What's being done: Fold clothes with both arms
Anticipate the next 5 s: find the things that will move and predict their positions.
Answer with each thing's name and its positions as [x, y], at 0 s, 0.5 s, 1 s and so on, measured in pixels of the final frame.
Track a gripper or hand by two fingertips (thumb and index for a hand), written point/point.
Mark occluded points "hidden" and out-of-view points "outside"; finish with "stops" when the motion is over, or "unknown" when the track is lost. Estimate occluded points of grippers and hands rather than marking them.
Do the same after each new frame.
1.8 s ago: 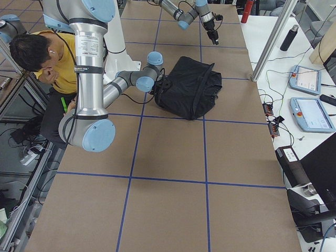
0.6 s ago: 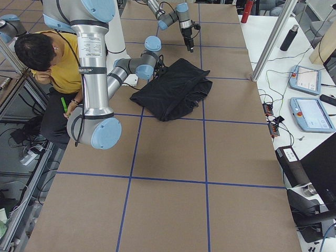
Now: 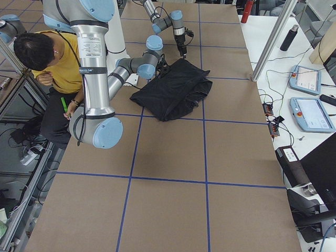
black garment: [173, 90] [173, 90] [173, 90] [173, 90] [175, 89] [179, 86] [184, 84] [191, 82] [198, 81] [202, 80] [202, 80]
hand on the left: [49, 74]/[52, 77] [55, 90]/[57, 94] [60, 107]/[61, 112] [63, 115]/[62, 121] [62, 115]/[60, 121] [63, 115]/[62, 120] [63, 115]/[63, 120] [63, 115]/[61, 120] [62, 115]/[60, 121] [63, 115]/[61, 121] [64, 115]/[64, 120]
robot's left gripper: [181, 57]/[184, 59] [181, 58]/[183, 60] [179, 59]/[182, 61] [179, 59]/[181, 61] [179, 60]/[180, 60] [185, 57]/[185, 57] [207, 52]/[207, 52] [229, 58]/[229, 58] [235, 59]/[235, 59] [237, 52]/[240, 54] [230, 47]/[232, 49]
robot's right gripper: [160, 71]/[150, 79] [160, 71]/[150, 80] [161, 72]/[151, 80] [161, 72]/[151, 80] [161, 71]/[151, 79] [161, 71]/[151, 79] [163, 72]/[153, 80] [166, 71]/[156, 80] [169, 71]/[159, 80] [172, 73]/[163, 82] [169, 75]/[163, 85]

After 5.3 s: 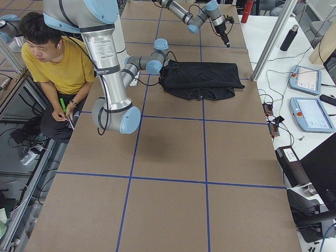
robot's left gripper: [226, 45]/[228, 48] [224, 45]/[226, 47] [223, 45]/[225, 47] [222, 45]/[224, 48] [222, 45]/[224, 48] [222, 45]/[224, 48] [222, 45]/[225, 48] [222, 44]/[224, 46] [219, 43]/[221, 45] stops
robot's right gripper: [166, 77]/[163, 86] [164, 84]/[165, 90] [167, 85]/[169, 90] [170, 86]/[170, 88] [171, 87]/[171, 87] [165, 92]/[165, 92] [162, 90]/[162, 94] [168, 81]/[168, 89] [173, 84]/[174, 92] [173, 89]/[174, 93] [173, 90]/[174, 94]

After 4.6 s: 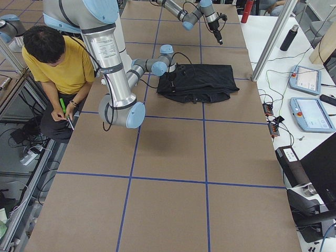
hand on the left: [64, 115]/[65, 119] [63, 116]/[64, 121] [63, 116]/[63, 122] [62, 115]/[60, 121] [61, 114]/[58, 120] [62, 115]/[59, 122] [61, 115]/[62, 121] [62, 115]/[63, 121] [62, 115]/[63, 121] [64, 112]/[65, 120] [66, 108]/[67, 118]
robot's right gripper: [173, 89]/[174, 93] [173, 90]/[174, 95] [171, 98]/[172, 102] [171, 90]/[171, 95] [170, 84]/[164, 90] [168, 88]/[161, 94] [168, 90]/[161, 96] [168, 91]/[161, 97] [167, 92]/[162, 96] [165, 94]/[165, 94] [164, 90]/[164, 90]

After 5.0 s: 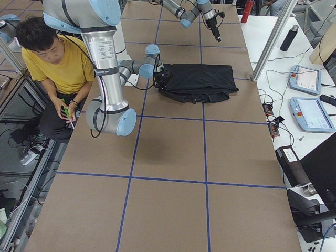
green-handled reacher stick: [68, 114] [58, 127] [48, 139] [44, 144] [45, 142] [45, 142] [45, 142] [45, 142] [45, 141] stops
hand on the left: [66, 108]/[68, 118] [59, 109]/[59, 118] [53, 111]/[50, 118] [50, 112]/[47, 118] [50, 112]/[47, 118] [50, 112]/[47, 118] [50, 112]/[47, 118] [50, 112]/[47, 118] [50, 112]/[47, 118] [50, 113]/[47, 119] [47, 113]/[46, 120]
hand on the right: [68, 114]/[70, 121] [68, 115]/[69, 121] [68, 116]/[67, 122] [67, 116]/[67, 122] [66, 117]/[67, 123] [66, 116]/[66, 122] [66, 115]/[65, 120] [66, 115]/[64, 122] [66, 115]/[63, 121] stops
robot's left gripper: [216, 40]/[218, 42] [199, 39]/[202, 38] [175, 48]/[179, 47] [159, 59]/[162, 59] [153, 63]/[156, 64] [153, 65]/[155, 66] [153, 67]/[155, 67] [154, 67]/[154, 67] [154, 64]/[154, 64] [153, 54]/[153, 54] [176, 47]/[176, 47]
robot's right gripper: [164, 90]/[164, 91] [161, 90]/[161, 90] [160, 89]/[159, 89] [159, 89]/[159, 89] [159, 88]/[159, 88] [159, 88]/[159, 89] [159, 89]/[159, 89] [159, 89]/[159, 89] [159, 89]/[158, 89] [157, 82]/[157, 82] [177, 79]/[177, 79]

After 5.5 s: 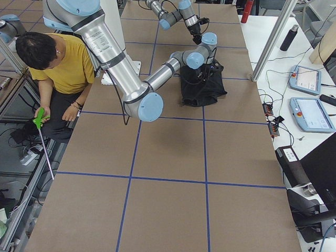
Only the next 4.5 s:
robot's left gripper: [203, 50]/[203, 50] [221, 52]/[222, 52] [223, 47]/[229, 48] [221, 38]/[223, 41] [218, 12]/[215, 17] outside/[206, 2] outside/[198, 3] stops
robot's right gripper: [205, 82]/[205, 82] [229, 85]/[226, 87] [239, 78]/[232, 86] [243, 90]/[238, 100] [234, 134]/[233, 149] [206, 161]/[207, 179] [196, 153]/[198, 171] [194, 149]/[196, 166] [194, 147]/[197, 164] [194, 145]/[196, 163]

